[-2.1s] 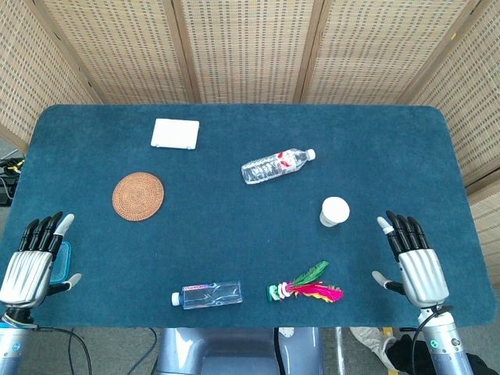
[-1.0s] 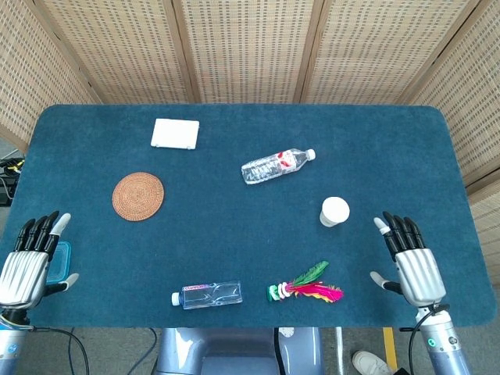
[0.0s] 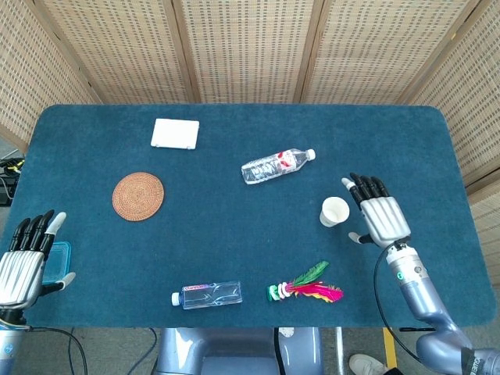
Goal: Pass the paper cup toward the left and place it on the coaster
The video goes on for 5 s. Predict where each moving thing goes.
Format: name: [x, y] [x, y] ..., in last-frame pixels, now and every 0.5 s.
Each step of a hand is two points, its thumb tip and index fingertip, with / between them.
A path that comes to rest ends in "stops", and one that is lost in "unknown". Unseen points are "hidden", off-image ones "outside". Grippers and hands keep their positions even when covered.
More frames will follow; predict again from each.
white paper cup: [334, 212] [334, 212] [334, 212] [334, 214] [315, 214] [285, 213] [244, 217] [228, 217] stops
left robot hand: [74, 274]/[64, 213] [73, 273]/[64, 213] [77, 273]/[69, 213] [79, 273]/[71, 213] [79, 273]/[71, 213] [78, 273]/[70, 213] [80, 274]/[73, 214] [80, 274]/[72, 213] [80, 274]/[74, 213] [84, 276]/[79, 215] [95, 270]/[94, 210]
right robot hand: [350, 234]/[343, 180] [342, 230]/[335, 181] [337, 233]/[329, 191] [337, 229]/[330, 194] [320, 228]/[311, 196] [291, 227]/[279, 194] [251, 229]/[235, 197] [236, 230]/[219, 196] [251, 229]/[232, 190] [299, 235]/[283, 188] [342, 252]/[336, 201]

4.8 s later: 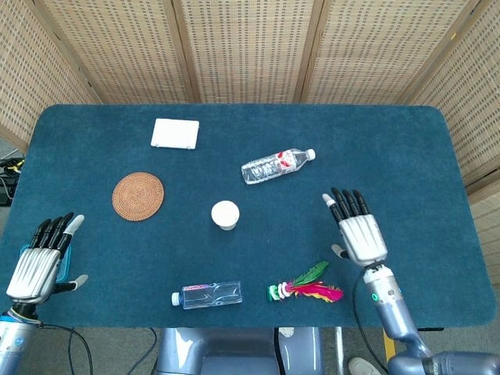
white paper cup: [225, 215] [225, 215] [225, 215] [225, 215] [225, 215] [225, 215] [226, 216] [223, 216] [210, 208] [159, 186] [128, 184]
left robot hand: [87, 277]/[82, 216] [107, 260]/[111, 200] [138, 235]/[156, 180] [172, 225]/[200, 176] [196, 230]/[228, 186] [209, 234]/[241, 191] [212, 234]/[237, 200] [211, 231]/[233, 201] [198, 223]/[217, 191] [145, 204]/[161, 169] [116, 202]/[129, 167]
right robot hand: [333, 247]/[324, 196] [355, 261]/[353, 209] [366, 266]/[368, 215] [374, 262]/[381, 209] [383, 258]/[396, 204] [390, 255]/[407, 201] [393, 255]/[412, 200] [391, 255]/[410, 201] [389, 256]/[407, 202] [387, 257]/[404, 203] [385, 257]/[401, 204]

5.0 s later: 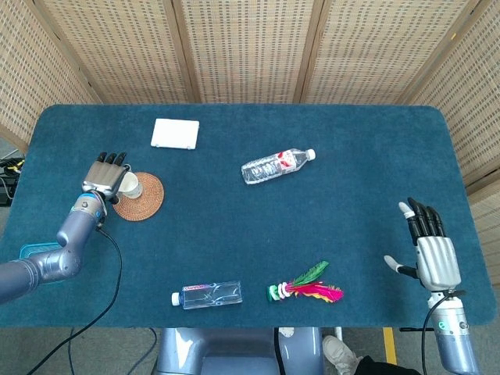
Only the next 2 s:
left robot hand: [116, 202]/[129, 167] [118, 207]/[134, 163] [120, 205]/[133, 156] [114, 203]/[118, 146] [104, 241]/[102, 183]
right robot hand: [385, 257]/[401, 204] [386, 256]/[401, 203] [385, 257]/[400, 204] [381, 260]/[394, 206] [377, 261]/[386, 208]

